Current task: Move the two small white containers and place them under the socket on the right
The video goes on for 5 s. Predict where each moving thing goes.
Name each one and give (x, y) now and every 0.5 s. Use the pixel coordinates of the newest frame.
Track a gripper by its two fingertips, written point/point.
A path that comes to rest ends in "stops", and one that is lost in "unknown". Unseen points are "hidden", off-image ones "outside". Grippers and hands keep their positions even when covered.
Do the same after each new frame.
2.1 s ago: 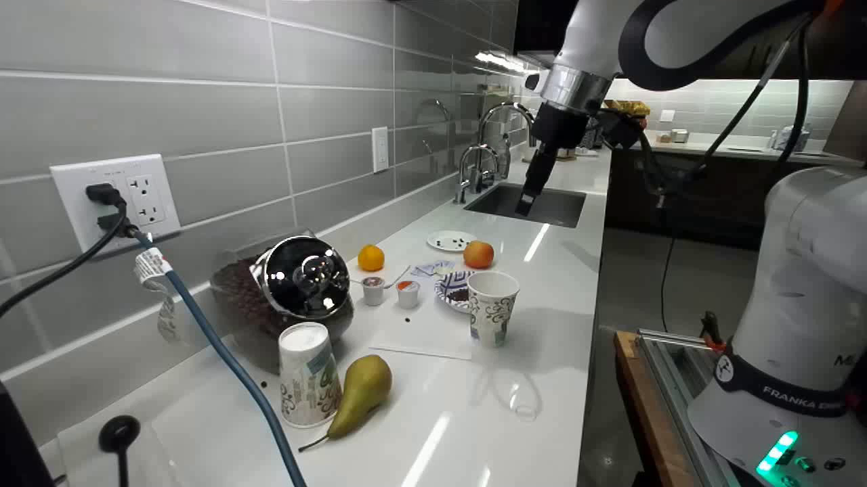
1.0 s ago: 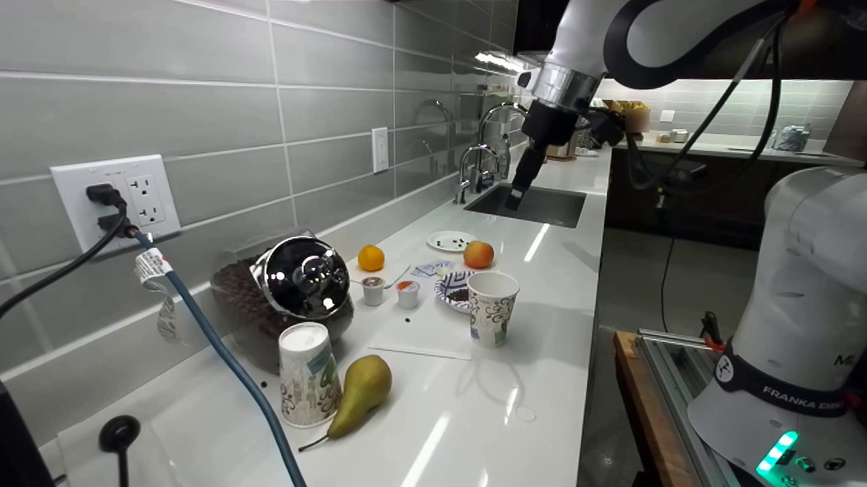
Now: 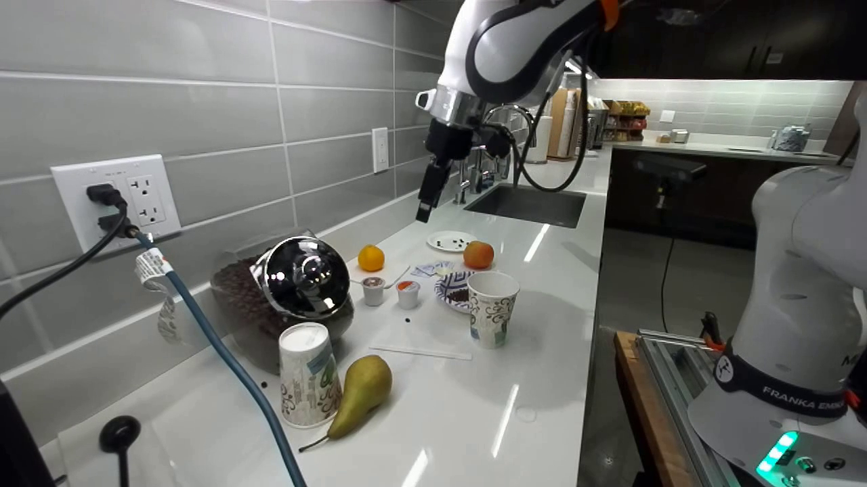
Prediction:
small white container with dark lid: (373, 291) (373, 291) (373, 291) (373, 291) (373, 291) (373, 291) (373, 291) (372, 289) (388, 271) (418, 243) (417, 243)
gripper: (431, 206)/(422, 220) (399, 232)/(386, 246) (400, 238)/(386, 252) (398, 253)/(382, 270) (383, 260)/(369, 275) (379, 269)/(366, 284) (378, 276)/(366, 290) (376, 279)/(366, 290) (382, 263)/(370, 272) (425, 233)/(412, 238) (422, 237)/(409, 242)

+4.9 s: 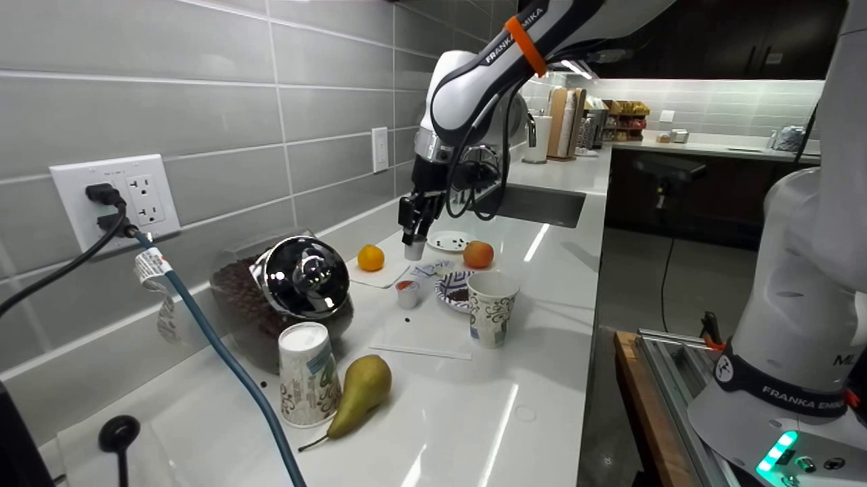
small white container with dark lid: (415, 248) (436, 212) (435, 206) (432, 202) (424, 213) (416, 225) (410, 233) stops
gripper: (420, 238)/(407, 244) (443, 205)/(429, 207) (444, 191)/(431, 193) (438, 196)/(427, 197) (420, 210)/(410, 212) (418, 224)/(407, 226) (416, 212)/(399, 217) (407, 223)/(385, 228) (409, 244)/(377, 251) (414, 248)/(383, 256) (412, 266)/(384, 278)

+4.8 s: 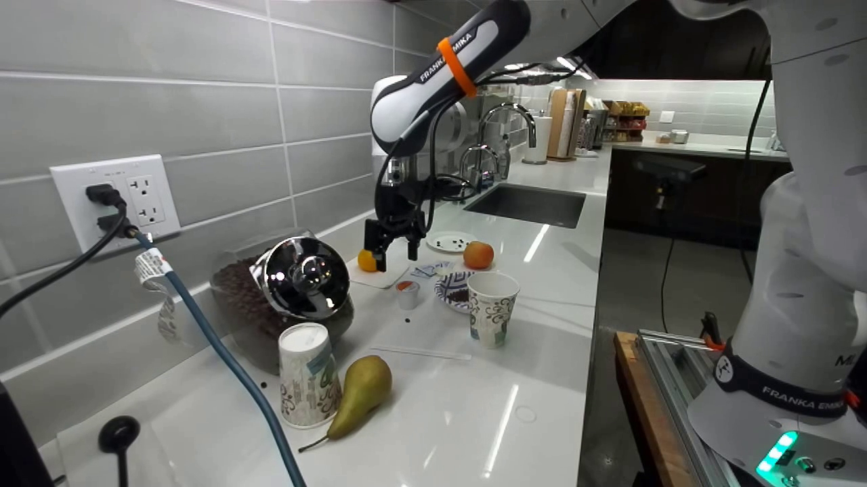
small white container with orange lid: (406, 294) (406, 294) (406, 295) (409, 295) (416, 263) (422, 244) (445, 215) (459, 199) (461, 196) (452, 198) (437, 206)
gripper: (413, 259)/(384, 270) (414, 273)/(387, 287) (414, 282)/(394, 294) (415, 292)/(401, 301) (423, 262)/(408, 269) (433, 239)/(418, 242) (448, 213)/(433, 216) (472, 195)/(458, 198) (469, 193)/(456, 196) (462, 187)/(452, 192) (440, 199)/(431, 205)

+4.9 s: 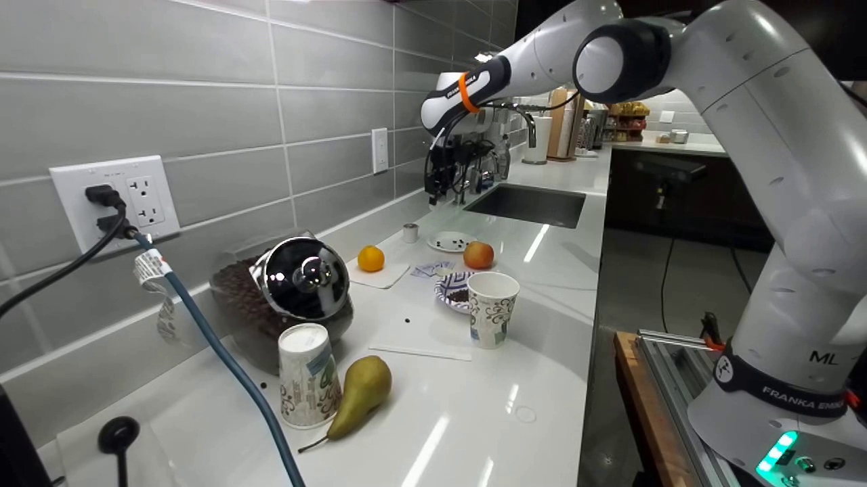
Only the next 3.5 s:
small white container with orange lid: (439, 204) (426, 217) (425, 221) stops
gripper: (443, 197)/(434, 203) (431, 210)/(422, 215) (429, 212)/(421, 216) (430, 217)/(421, 221) (426, 201)/(411, 208) (418, 187)/(398, 191) (404, 178)/(379, 180) (407, 182)/(379, 182)

